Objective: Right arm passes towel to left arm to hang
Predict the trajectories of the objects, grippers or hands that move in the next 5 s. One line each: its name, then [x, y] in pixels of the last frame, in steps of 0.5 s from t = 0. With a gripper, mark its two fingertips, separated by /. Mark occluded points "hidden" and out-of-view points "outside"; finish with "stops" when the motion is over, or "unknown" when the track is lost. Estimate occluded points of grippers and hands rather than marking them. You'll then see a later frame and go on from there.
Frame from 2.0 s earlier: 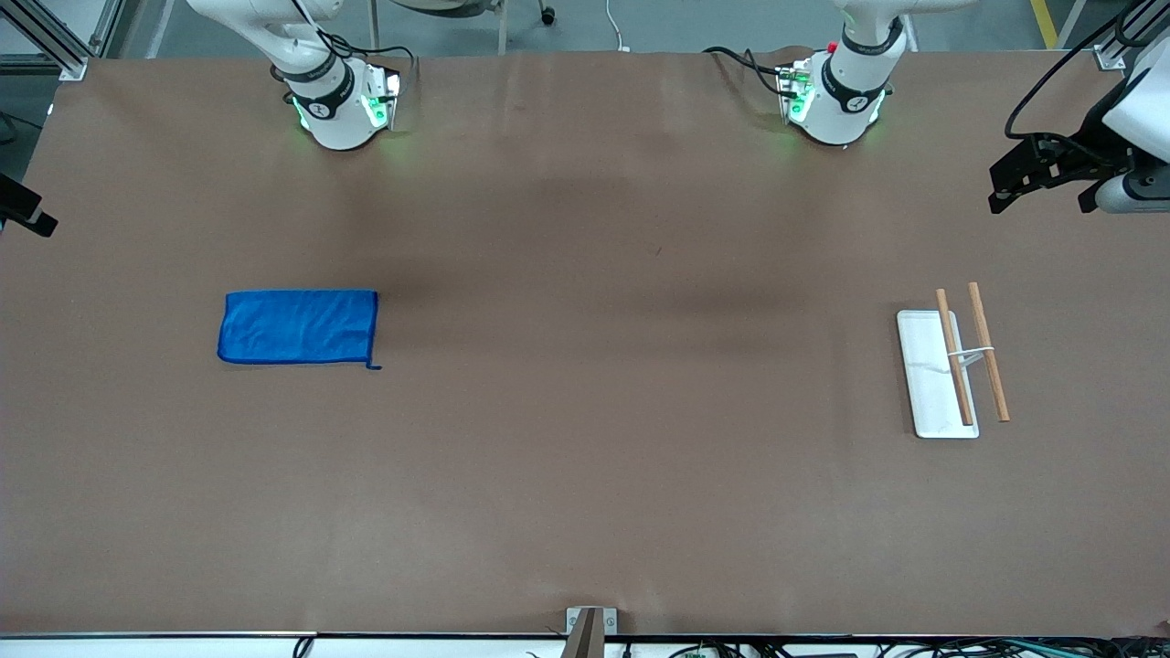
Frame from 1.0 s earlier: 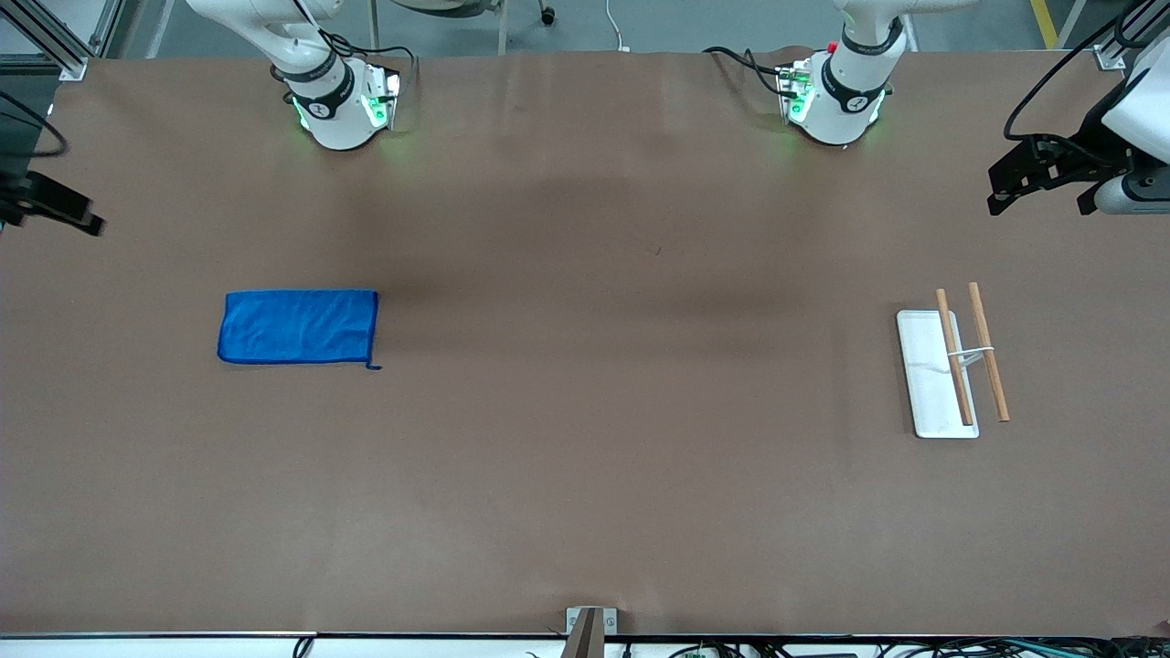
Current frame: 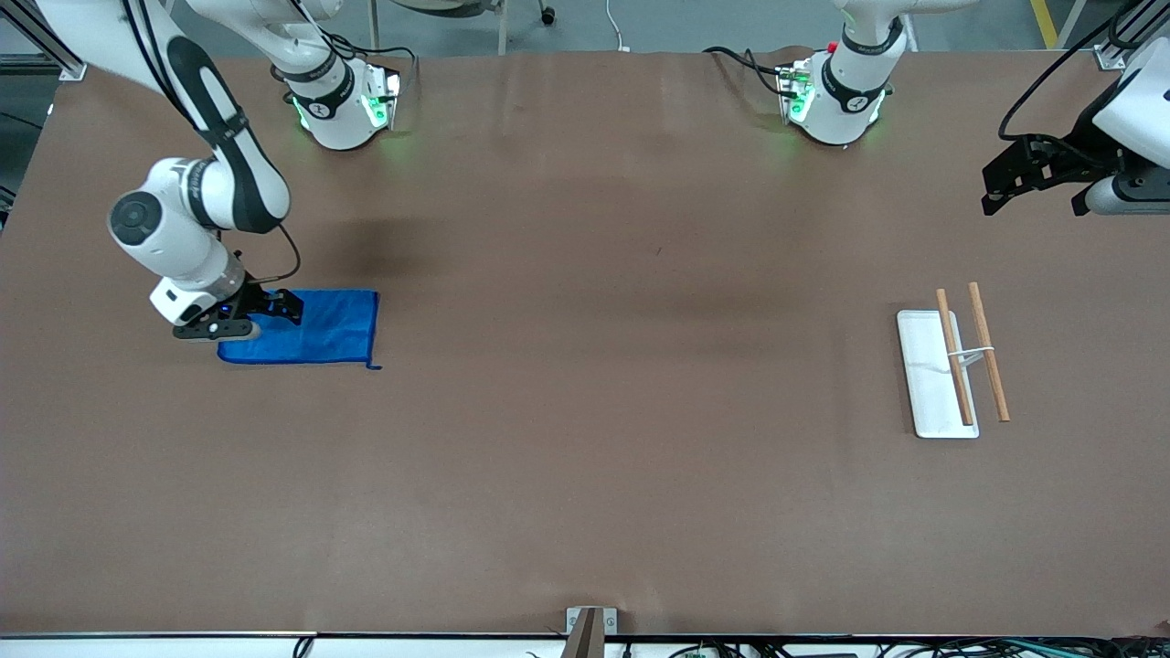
blue towel: [300, 327] [305, 326] [309, 324] [313, 324] [329, 326] [478, 296] [560, 259] [609, 245] [628, 244] [646, 243] [650, 249]
robot's left gripper: [986, 210]/[1069, 211] [984, 210]/[1067, 211] [984, 210]/[1066, 211] [984, 210]/[1066, 211] [975, 207]/[1053, 210] [863, 223]/[909, 237] [809, 272]/[804, 284] [753, 274]/[720, 282] [704, 258]/[668, 268] [680, 261]/[645, 269] [676, 265]/[653, 271]
robot's right gripper: [246, 323]/[293, 320] [263, 323]/[305, 320] [280, 322]/[294, 322] [273, 312]/[282, 312] [308, 315]/[317, 314] [455, 284]/[462, 282] [537, 246]/[542, 244] [594, 232]/[598, 230] [615, 229]/[617, 228] [631, 231]/[633, 231] [635, 235]/[636, 234]

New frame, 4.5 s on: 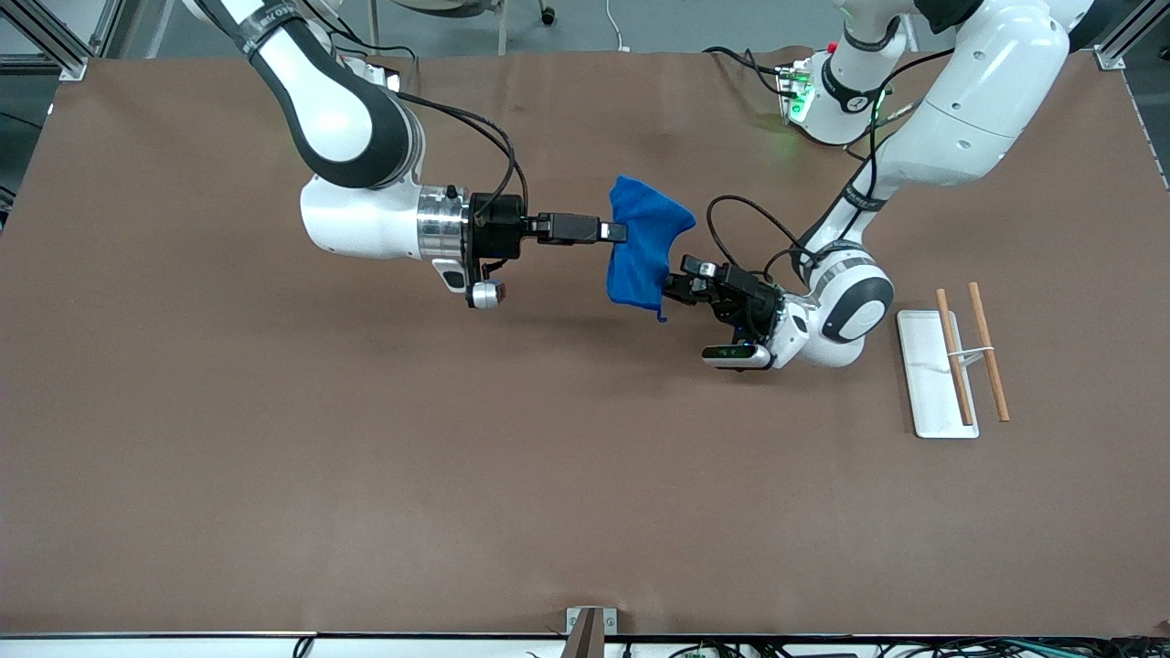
blue towel: [645, 243] [649, 249] [653, 255] [696, 273] [798, 289] [875, 307] [939, 325] [965, 340] [988, 340] [993, 339] [967, 341]
robot's left gripper: [681, 261]/[646, 269] [676, 265]/[653, 271] [673, 269]/[671, 269] [728, 267]/[727, 267] [832, 274]/[832, 273] [891, 290]/[892, 289] [970, 312]/[970, 311] [1014, 320]/[1015, 319] [1055, 311]/[1056, 311] [1067, 318]/[1068, 317] [1062, 329]/[1080, 322]
robot's right gripper: [630, 231]/[632, 231] [635, 234]/[636, 234] [635, 237]/[636, 236] [588, 268]/[599, 261] [384, 329]/[422, 317] [181, 343]/[234, 346] [32, 273]/[97, 284] outside/[49, 229] outside/[49, 228] outside/[26, 210] outside/[39, 223]

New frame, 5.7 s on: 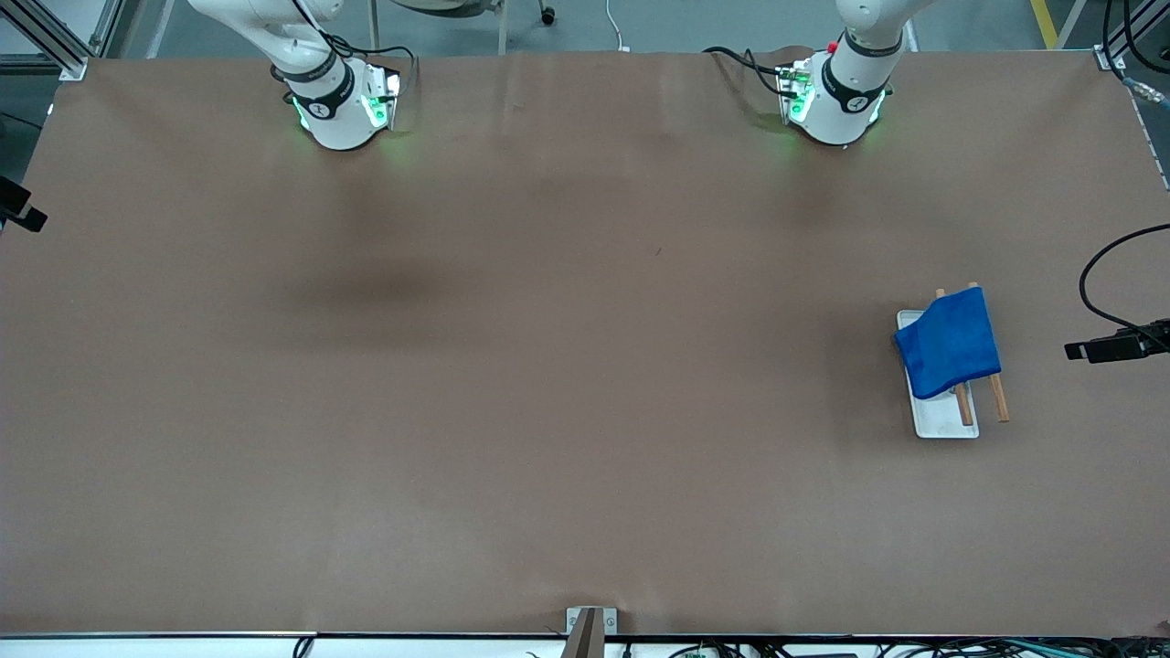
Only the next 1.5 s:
robot's left gripper: [1068, 352]/[1116, 337] [1026, 329]/[1089, 320] [1023, 282]/[1098, 282] [999, 225]/[1083, 226]

